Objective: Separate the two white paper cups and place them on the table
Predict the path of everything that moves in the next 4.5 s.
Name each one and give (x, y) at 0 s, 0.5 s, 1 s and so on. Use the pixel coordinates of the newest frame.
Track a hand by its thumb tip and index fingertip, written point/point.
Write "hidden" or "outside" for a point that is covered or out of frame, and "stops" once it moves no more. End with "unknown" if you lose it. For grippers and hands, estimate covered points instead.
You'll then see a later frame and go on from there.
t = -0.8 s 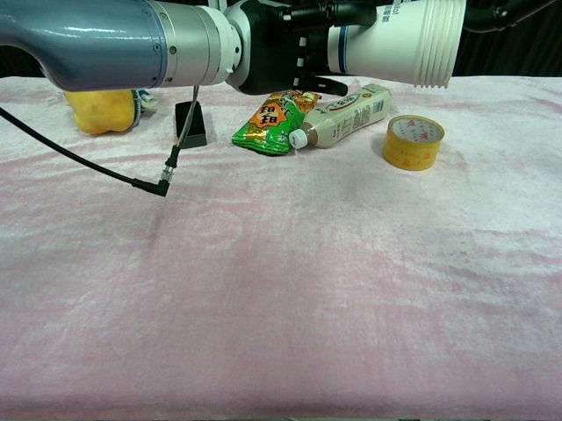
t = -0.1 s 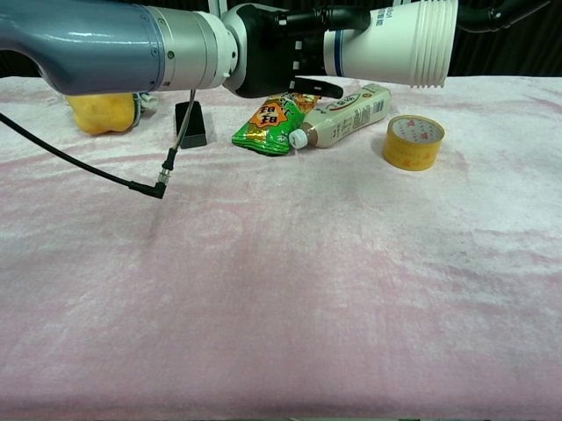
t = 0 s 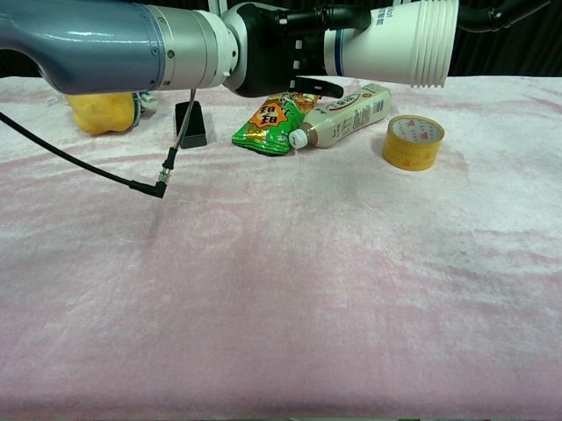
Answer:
white paper cup: (375, 46) (378, 53) (347, 39) (304, 40) (225, 92) (185, 135) (190, 174) (197, 189) stops
stack of white paper cups: (406, 45) (409, 50) (439, 44) (474, 46) (510, 108) (520, 188) (517, 208) (508, 203) stops
left robot hand: (367, 18)/(365, 60) (371, 24)/(369, 66) (336, 11)/(336, 51) (292, 16)/(297, 41) (220, 86)/(240, 70) (183, 145)/(210, 121) (183, 184)/(217, 148) (177, 195)/(226, 137) (166, 164)/(221, 97) (50, 108)/(97, 18)
right robot hand: (435, 17)/(427, 39) (438, 21)/(430, 43) (481, 10)/(464, 23) (519, 6)/(498, 12) (532, 69)/(521, 71) (524, 155)/(521, 149) (511, 176)/(506, 173) (505, 170)/(484, 167) (526, 130)/(478, 101) outside

